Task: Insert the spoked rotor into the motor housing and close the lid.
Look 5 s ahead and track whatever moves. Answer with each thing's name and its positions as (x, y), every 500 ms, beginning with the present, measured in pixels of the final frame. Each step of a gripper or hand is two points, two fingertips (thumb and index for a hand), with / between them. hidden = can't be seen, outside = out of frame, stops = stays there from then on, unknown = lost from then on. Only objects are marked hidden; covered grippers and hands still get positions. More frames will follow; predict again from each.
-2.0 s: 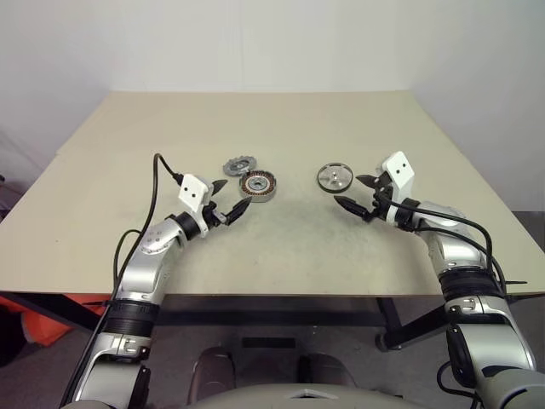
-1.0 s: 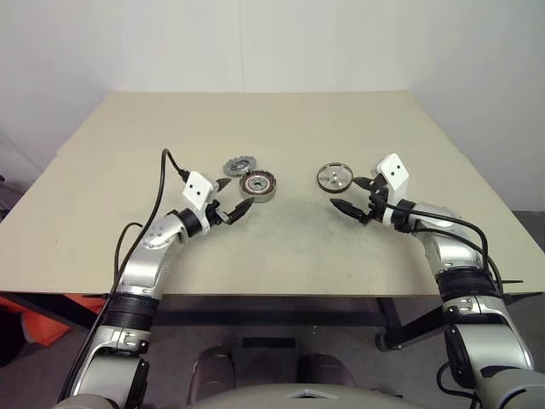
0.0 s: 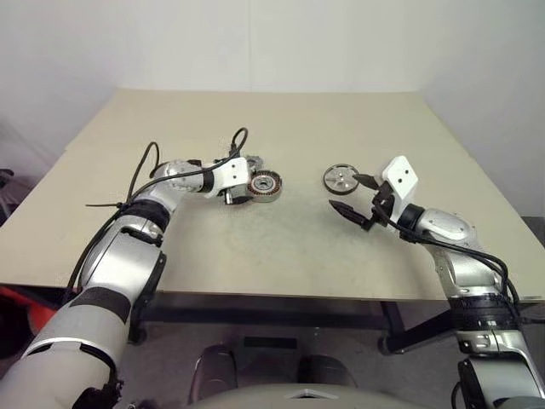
motor housing with copper windings: (264, 186) (267, 186) (270, 186) (271, 187) (274, 189) (282, 196) (290, 203) (318, 212) (336, 216) (340, 215) (336, 225)
gray notched motor lid: (246, 165) (250, 165) (252, 166) (254, 166) (254, 174) (255, 193) (255, 213) (284, 207) (308, 199) (313, 195) (318, 200)
spoked metal rotor: (341, 179) (345, 180) (347, 181) (349, 181) (350, 182) stops
left gripper: (251, 171)/(255, 198) (255, 183)/(256, 215) (253, 181)/(254, 209) (256, 181)/(256, 205) (263, 183)/(260, 204) (272, 188)/(264, 209) (282, 193)/(269, 214) (309, 200)/(299, 222) (329, 204)/(324, 229) (331, 201)/(329, 228) (318, 203)/(327, 225)
right gripper: (352, 176)/(329, 200) (367, 181)/(338, 204) (373, 182)/(342, 202) (377, 180)/(345, 200) (379, 181)/(346, 200) (380, 181)/(347, 200) (381, 181)/(347, 200) (389, 190)/(354, 208) (399, 200)/(361, 216) stops

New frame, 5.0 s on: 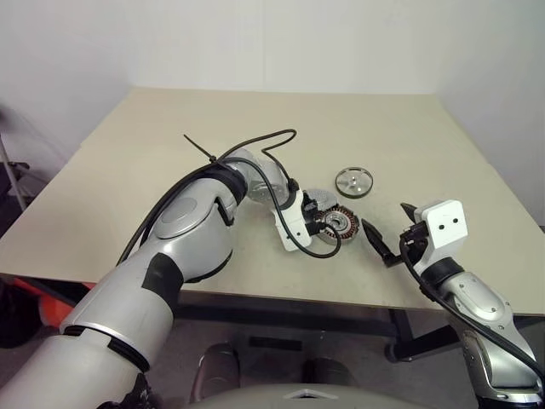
motor housing with copper windings: (336, 225) (333, 224) (328, 224) (324, 222) stops
gray notched motor lid: (318, 200) (317, 201) (307, 200) (302, 198) (307, 189) (322, 179) (329, 181) (318, 187) stops
spoked metal rotor: (354, 182) (353, 182) (347, 181) (339, 179) (337, 177) hidden (336, 177) stops
left gripper: (318, 203)/(327, 225) (295, 185)/(307, 199) (284, 170)/(293, 183) (266, 175)/(279, 181) (260, 180)/(272, 185) (261, 186)/(274, 192) (261, 188)/(275, 195) (257, 185)/(271, 192) (262, 178)/(275, 184) (269, 180)/(282, 187) (275, 181)/(287, 190)
right gripper: (400, 203)/(361, 218) (377, 189)/(341, 207) (330, 169)/(302, 196) (300, 176)/(285, 207) (310, 159)/(292, 186) (329, 157)/(306, 174) (342, 156)/(314, 168) (373, 151)/(339, 159) (410, 178)/(381, 191) (413, 197)/(384, 207) (416, 214)/(386, 222)

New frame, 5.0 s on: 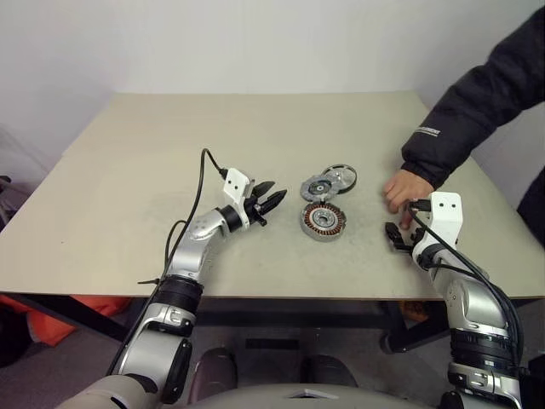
motor housing with copper windings: (323, 222) (323, 222) (323, 222) (323, 222) (323, 222) (323, 222) (325, 222) (330, 223) (331, 224) stops
gray notched motor lid: (320, 187) (320, 187) (320, 187) (320, 187) (320, 187) (320, 187) (323, 188) (329, 192) (330, 193) stops
spoked metal rotor: (338, 178) (338, 178) (338, 178) (338, 178) (338, 178) (339, 178) (344, 179) (398, 195) (399, 196) stops
small metal washer: (403, 226) (377, 215) hidden (273, 210) (273, 210) (273, 210) (277, 210) (280, 210) (282, 210) (284, 210) (290, 208)
left gripper: (275, 181)/(287, 190) (273, 183)/(286, 191) (273, 183)/(285, 192) (261, 183)/(272, 191) (254, 188)/(265, 196) (261, 197)/(270, 208) (277, 204)/(284, 215) (276, 206)/(283, 217) (278, 206)/(285, 217) stops
right gripper: (416, 214)/(386, 222) (414, 213)/(384, 222) (413, 210)/(381, 218) (395, 178)/(358, 188) (365, 171)/(333, 182) (357, 166)/(326, 182) (359, 197)/(333, 220) (357, 204)/(332, 228) (359, 202)/(333, 225) stops
human hand: (412, 217)/(404, 227) (384, 214)/(372, 211) (295, 198)/(287, 195) (459, 201)/(447, 198) (533, 222)/(521, 217) (519, 228)/(506, 225) (363, 187)/(353, 173) (541, 224)/(529, 217) outside outside outside

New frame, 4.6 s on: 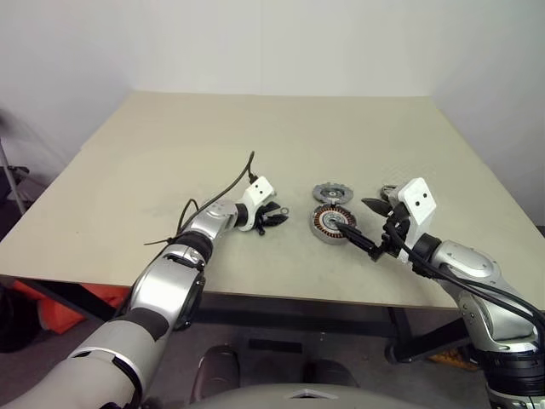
motor housing with copper windings: (333, 224) (334, 225) (335, 225) (335, 225) (330, 224) (325, 222) stops
gray notched motor lid: (332, 193) (333, 194) (335, 195) (336, 195) hidden hidden hidden (322, 189) (321, 189) hidden hidden
small metal washer: (284, 210) (292, 207) (299, 203) (303, 201) hidden hidden (291, 199) stops
left gripper: (281, 206)/(289, 217) (282, 207)/(288, 216) (283, 208)/(288, 214) (282, 207)/(286, 212) (272, 204)/(276, 208) (262, 201)/(267, 204) stops
right gripper: (361, 199)/(335, 222) (360, 198)/(333, 221) (359, 197)/(332, 220) (354, 193)/(327, 216) (330, 185)/(306, 208) (307, 177)/(285, 199) (298, 174)/(279, 198) (296, 183)/(282, 207) (295, 187)/(281, 209) (293, 190)/(283, 205) (290, 193)/(284, 201)

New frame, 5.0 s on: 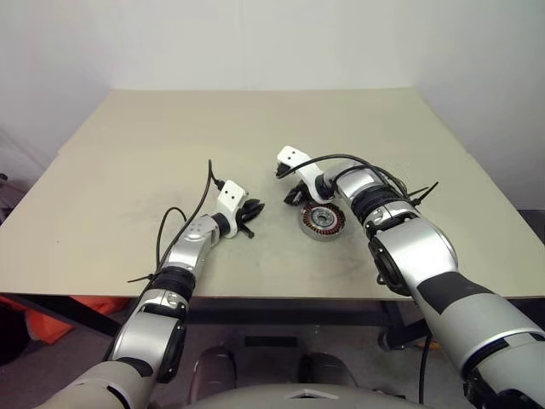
small metal washer: (290, 198) (290, 199) (290, 200) hidden hidden hidden hidden hidden (209, 219) hidden hidden
left gripper: (260, 200)/(265, 204) (260, 200)/(265, 204) (260, 200)/(265, 204) (260, 200)/(265, 204) (259, 201)/(264, 204) (259, 201)/(264, 204) (249, 202)/(254, 205) (237, 199)/(242, 203) (207, 198)/(212, 203) (197, 202)/(204, 209) (208, 208)/(216, 216)
right gripper: (290, 193)/(284, 201) (292, 193)/(286, 201) (294, 193)/(288, 202) (295, 192)/(288, 204) (295, 190)/(286, 206) (295, 188)/(284, 209) (301, 176)/(286, 197) (334, 176)/(314, 189) (338, 204)/(319, 222) (325, 213)/(308, 239) (322, 205)/(305, 231)
human hand: outside outside (483, 161)/(469, 156) (391, 149)/(378, 144) (331, 166)/(320, 163) (271, 184)/(262, 183) (303, 149)/(294, 148) (455, 153)/(444, 151) (532, 170)/(521, 167) (537, 171)/(528, 167) (542, 174)/(533, 166)

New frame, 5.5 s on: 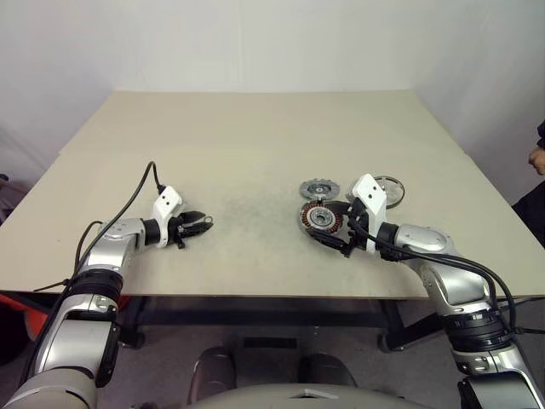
motor housing with copper windings: (320, 220) (320, 221) (321, 221) (322, 221) (326, 223) (332, 224) stops
gray notched motor lid: (319, 189) (319, 191) (320, 191) (321, 191) (326, 191) (332, 193) stops
spoked metal rotor: (384, 192) (383, 193) (384, 194) (385, 194) (391, 195) (398, 198) stops
small metal washer: (209, 219) (209, 220) (228, 210) (251, 198) (288, 199) (324, 209) (335, 221) stops
left gripper: (206, 215)/(213, 224) (207, 216)/(215, 224) (226, 206)/(233, 214) (250, 194)/(256, 200) (287, 195)/(292, 202) (323, 206)/(328, 213) (334, 217)/(339, 225) (335, 217)/(340, 226) (334, 217)/(339, 224) (331, 209)/(338, 221) (326, 194)/(336, 215)
right gripper: (323, 204)/(305, 229) (323, 203)/(305, 228) (330, 206)/(313, 231) (340, 210)/(322, 236) (356, 222)/(336, 249) (361, 236)/(338, 263) (362, 234)/(339, 260) (361, 231)/(337, 256) (361, 231)/(337, 256) (360, 227)/(336, 252) (359, 222)/(335, 246)

